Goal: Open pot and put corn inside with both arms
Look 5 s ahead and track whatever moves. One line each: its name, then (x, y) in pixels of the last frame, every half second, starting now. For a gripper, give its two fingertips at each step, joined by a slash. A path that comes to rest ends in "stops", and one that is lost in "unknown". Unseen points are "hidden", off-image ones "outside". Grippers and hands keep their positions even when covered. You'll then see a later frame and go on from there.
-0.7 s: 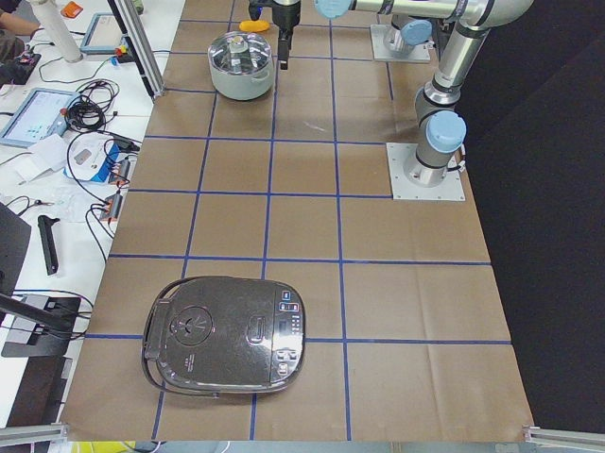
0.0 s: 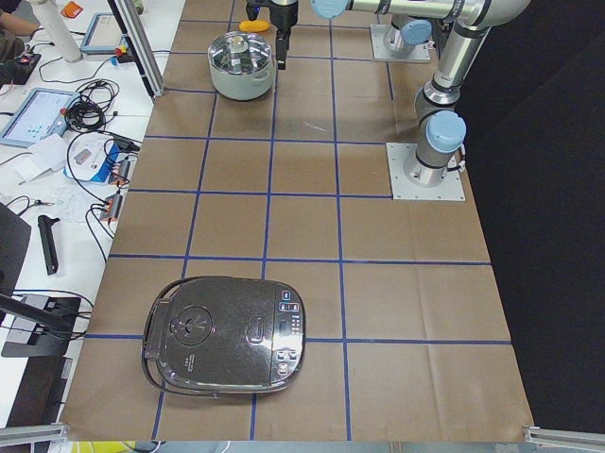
glass pot lid: (240, 52) (240, 52) (240, 52) (240, 52) (240, 52) (240, 52) (239, 55) (234, 72) (229, 90) (229, 113) (231, 138)
right gripper: (282, 69)/(282, 59) (274, 54)/(274, 44) (254, 38)/(255, 29) (245, 42)/(246, 33) (240, 45)/(240, 37) (238, 47)/(239, 40) (236, 51)/(237, 44) (231, 67)/(232, 61) (225, 82)/(226, 77) (224, 104)/(225, 97) (223, 126)/(224, 117)

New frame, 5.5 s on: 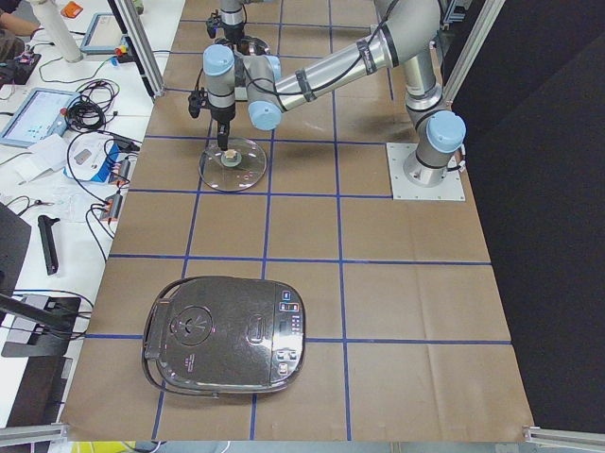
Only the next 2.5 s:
right gripper: (223, 150)/(224, 139) (244, 103)/(245, 93) (261, 84)/(262, 74) (269, 78)/(269, 69) (272, 79)/(272, 70) (275, 80)/(275, 71)

